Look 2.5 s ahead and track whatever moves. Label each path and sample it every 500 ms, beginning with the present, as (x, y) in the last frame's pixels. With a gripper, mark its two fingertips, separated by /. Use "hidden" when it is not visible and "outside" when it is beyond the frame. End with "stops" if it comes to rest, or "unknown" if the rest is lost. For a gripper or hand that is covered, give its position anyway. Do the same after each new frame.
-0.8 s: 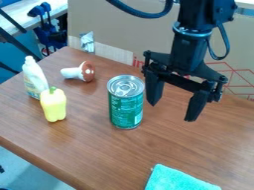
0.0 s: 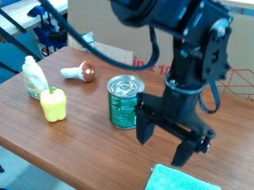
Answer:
turquoise cloth: (180, 189) (180, 189) (180, 189) (174, 180) (177, 170) (183, 160)
black robot gripper: (142, 144)/(176, 166) outside outside (162, 188)/(195, 189) (169, 174)/(199, 184) (177, 157)/(204, 176)

